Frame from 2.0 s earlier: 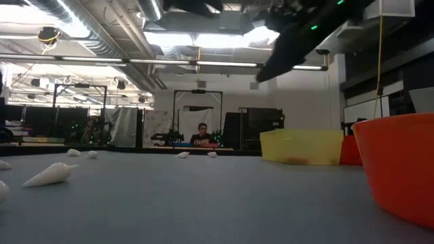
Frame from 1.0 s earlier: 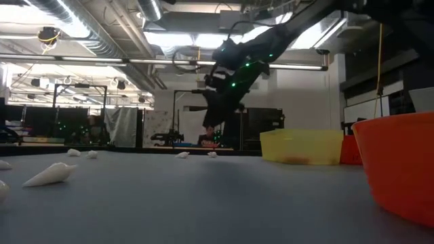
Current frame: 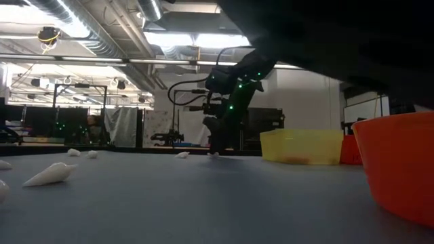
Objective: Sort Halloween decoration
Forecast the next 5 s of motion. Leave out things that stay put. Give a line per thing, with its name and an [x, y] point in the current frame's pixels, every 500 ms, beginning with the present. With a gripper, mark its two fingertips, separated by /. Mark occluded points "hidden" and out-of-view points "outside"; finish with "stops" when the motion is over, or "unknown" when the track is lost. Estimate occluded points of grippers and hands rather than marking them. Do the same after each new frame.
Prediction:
robot's right gripper: [210, 152]/[218, 151] [211, 153]/[216, 151] [216, 155]/[217, 152] [216, 156]/[216, 152] [215, 155]/[214, 151] [221, 157]/[220, 153] [224, 157]/[222, 153] [227, 153]/[224, 149] [228, 144]/[224, 140] [209, 140]/[206, 135] [213, 146]/[209, 142]

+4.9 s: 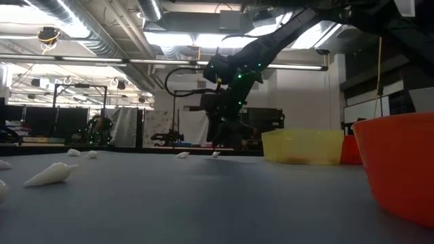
robot's left gripper: [180, 3]/outside outside outside [190, 6]/outside [188, 69]/[198, 65] [193, 114]/[202, 110] [207, 143]/[216, 139] [217, 152]/[226, 147] [216, 156]/[226, 150] [215, 157]/[225, 151] [217, 153]/[227, 147]
robot's right gripper: [212, 145]/[208, 141] [213, 150]/[208, 146] [218, 151]/[213, 147] [222, 142]/[218, 138] [234, 103]/[231, 100] [247, 84]/[245, 81] [247, 83]/[245, 81] [250, 85]/[247, 83] stops

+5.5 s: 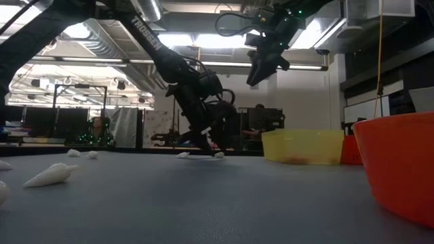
robot's left gripper: [215, 156]/[225, 151] [220, 153]/[227, 148] [223, 150]/[227, 144] [217, 133]/[222, 127] [201, 85]/[203, 78] [186, 91]/[188, 83] [183, 98]/[186, 89] [187, 90]/[191, 80] [188, 88]/[193, 76] stops
robot's right gripper: [251, 85]/[248, 84] [249, 84]/[246, 82] [249, 84]/[246, 82] [246, 80]/[243, 80] [244, 82]/[242, 82] [231, 106]/[224, 106] [224, 140]/[218, 137] [225, 151]/[219, 146] [230, 153]/[221, 148] [235, 154]/[224, 150] [230, 154]/[218, 148]

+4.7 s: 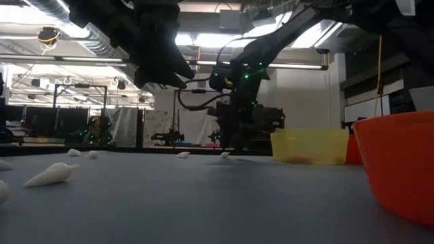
small white ghost figure: [224, 155] [224, 155] [224, 155] [224, 155] [224, 155] [224, 155] [226, 155] [229, 156] [230, 156] [236, 155] [242, 156]
robot's right gripper: [234, 154]/[222, 149] [231, 154]/[219, 148] [238, 155]/[225, 150] [239, 155]/[226, 151] [236, 148]/[224, 142] [218, 148]/[206, 141] [218, 156]/[207, 149] [219, 157]/[208, 150] [220, 149]/[209, 142] [227, 154]/[216, 148] [239, 155]/[226, 151]

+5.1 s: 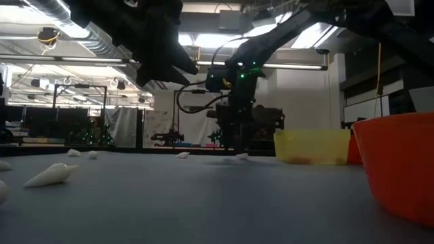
small white ghost figure: [243, 156] [243, 156] [243, 156] [243, 156] [243, 156] [243, 156] [243, 156] [243, 156] [243, 157] [250, 132] [310, 99]
robot's left gripper: [192, 84]/[198, 73] [192, 84]/[198, 73] [191, 82]/[196, 70] stops
robot's right gripper: [239, 154]/[226, 150] [232, 126]/[220, 121] [220, 114]/[209, 109] [235, 117]/[226, 113] [237, 137]/[231, 134] [241, 154]/[235, 150] [244, 164]/[237, 159] [244, 164]/[240, 161] [244, 161]/[242, 160] [247, 134]/[244, 133] [304, 102]/[299, 103]

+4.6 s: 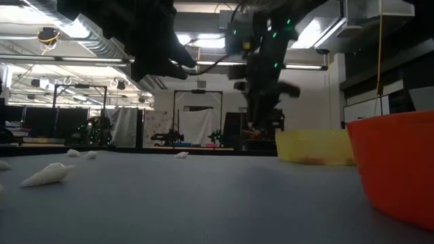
small white ghost figure: [252, 126] [325, 92] hidden hidden hidden hidden hidden hidden hidden hidden hidden
robot's left gripper: [190, 78]/[195, 66] [191, 77]/[194, 67] [191, 77]/[194, 67] [191, 77]/[194, 67] [183, 77]/[183, 66] [142, 73]/[127, 56] [102, 133]/[71, 129] [95, 160]/[68, 158] [89, 167]/[66, 165] [78, 170]/[54, 167] [74, 168]/[49, 168]
robot's right gripper: [251, 128]/[248, 127] [327, 98]/[321, 100] outside outside outside outside outside outside outside outside outside

